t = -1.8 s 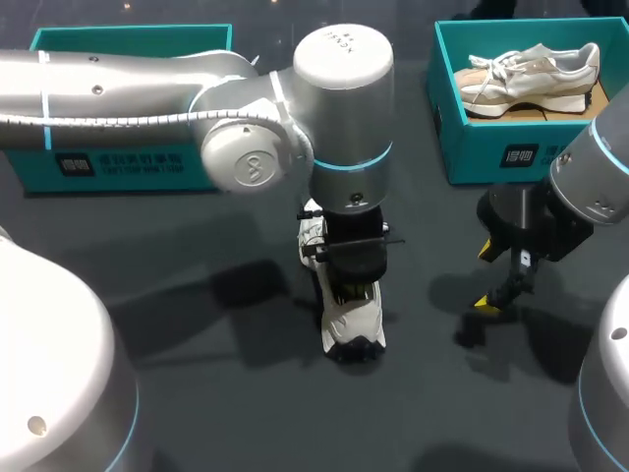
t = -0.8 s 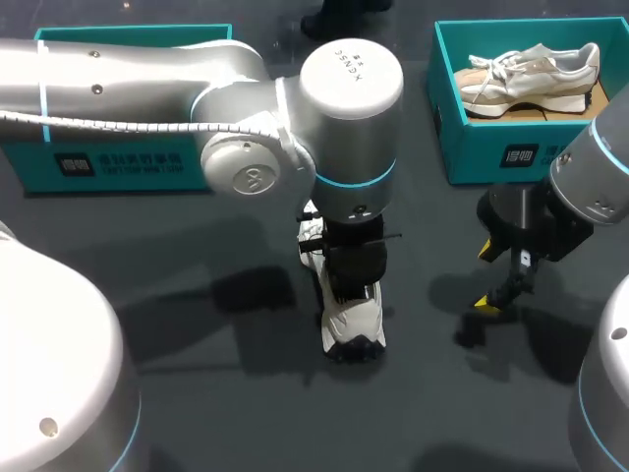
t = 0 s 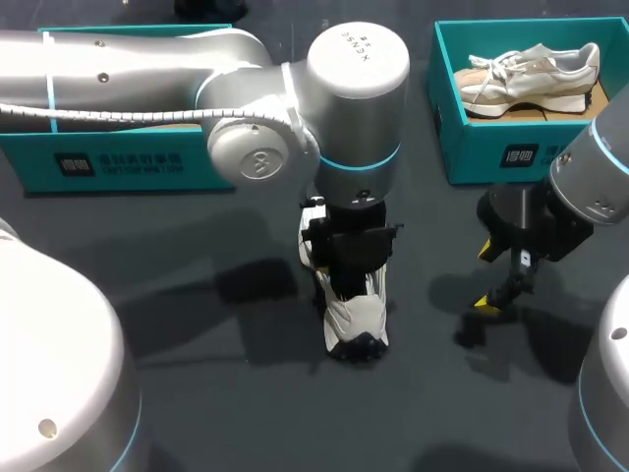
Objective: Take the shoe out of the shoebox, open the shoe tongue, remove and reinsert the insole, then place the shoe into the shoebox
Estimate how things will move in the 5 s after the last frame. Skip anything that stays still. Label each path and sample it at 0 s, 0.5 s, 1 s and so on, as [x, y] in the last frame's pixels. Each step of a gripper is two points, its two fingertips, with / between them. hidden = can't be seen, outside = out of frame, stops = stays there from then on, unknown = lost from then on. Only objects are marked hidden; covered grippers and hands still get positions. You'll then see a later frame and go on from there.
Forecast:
robot's left gripper: [372, 264]/[329, 272] [375, 256]/[327, 264] [370, 244]/[325, 253] [360, 225]/[317, 234] [354, 197]/[316, 205] [341, 165]/[320, 169] [350, 188]/[333, 191] [348, 239]/[334, 241] [354, 257]/[339, 260] [351, 243]/[338, 246] [351, 262]/[341, 264]

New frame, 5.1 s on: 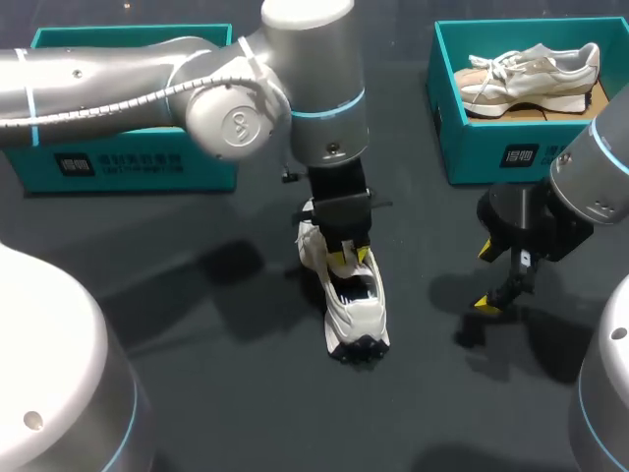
robot's left gripper: [355, 260]/[344, 263] [353, 255]/[337, 260] [366, 262]/[315, 282] [370, 257]/[318, 287] [365, 252]/[333, 296] [367, 271]/[354, 321] [367, 292]/[365, 343] [364, 303]/[368, 354] [360, 315]/[367, 361] [358, 325]/[364, 357] [360, 337]/[362, 347]

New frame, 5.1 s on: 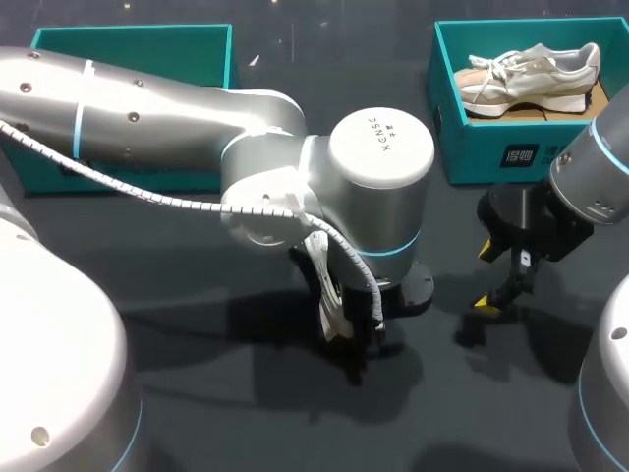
white and black sneaker: [343, 270] [344, 246] [340, 193] [317, 131] [278, 76] [235, 48] [218, 33] [147, 16] [126, 11] [94, 10] [73, 10]
robot's left gripper: [361, 338]/[362, 346] [359, 323]/[359, 330] [338, 263]/[335, 270] [307, 208]/[304, 214] [256, 138]/[252, 144] [192, 92]/[187, 96] [189, 83]/[184, 86] [105, 42]/[99, 45] [97, 35]/[92, 38] [63, 24]/[58, 27] [34, 26]/[28, 29]

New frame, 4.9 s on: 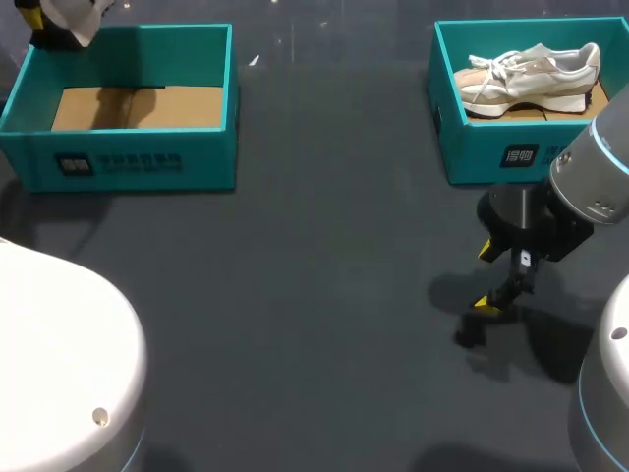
white and black sneaker: [72, 9] [78, 13] [84, 17] [103, 32] [94, 53] [102, 62] [109, 70] [117, 83] [125, 103] [133, 122] [136, 128]
robot's left gripper: [42, 24]/[36, 27] [19, 32]/[10, 34] [5, 30]/outside [9, 31]/outside [2, 42]/outside [18, 52]/[10, 50] [30, 74]/[22, 72] [42, 93]/[35, 91] [52, 107]/[44, 105] [56, 122]/[49, 119] [61, 131]/[54, 129]

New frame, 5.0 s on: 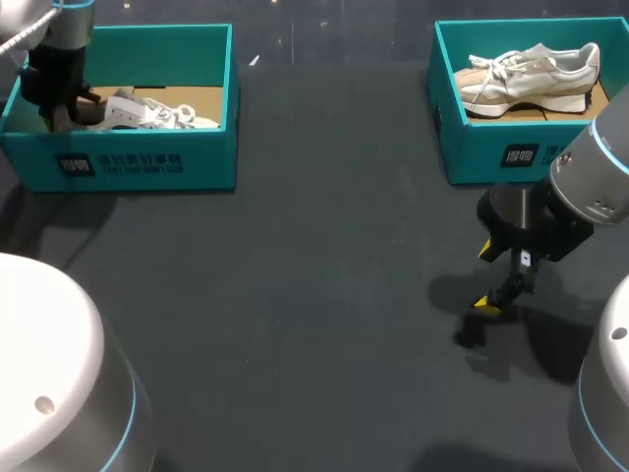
robot's left gripper: [61, 131]/[54, 129] [62, 138]/[54, 135] [65, 142]/[51, 138] [75, 132]/[38, 122] [75, 103]/[27, 93] [43, 73]/outside [30, 65]/outside stops
robot's right gripper: [480, 310]/[483, 265] [480, 310]/[483, 265] [480, 310]/[483, 265] [480, 310]/[483, 265] [480, 310]/[483, 265] [480, 310]/[483, 265] [480, 310]/[483, 265] [489, 232]/[514, 198] [487, 191]/[522, 165] [513, 161]/[555, 139] [532, 134]/[578, 115]

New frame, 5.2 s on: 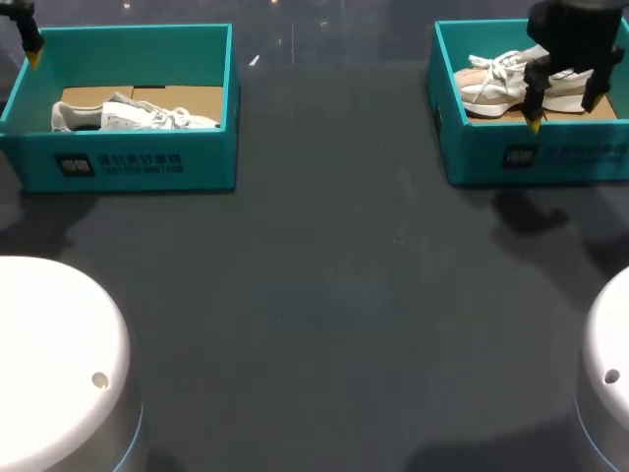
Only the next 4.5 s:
robot's right gripper: [532, 132]/[579, 114] [521, 91]/[571, 76] [540, 72]/[591, 58] [565, 58]/[614, 46] [573, 48]/[622, 32] [574, 51]/[622, 39] [574, 60]/[620, 50] [575, 73]/[613, 66] [575, 83]/[608, 79] [579, 85]/[601, 84]

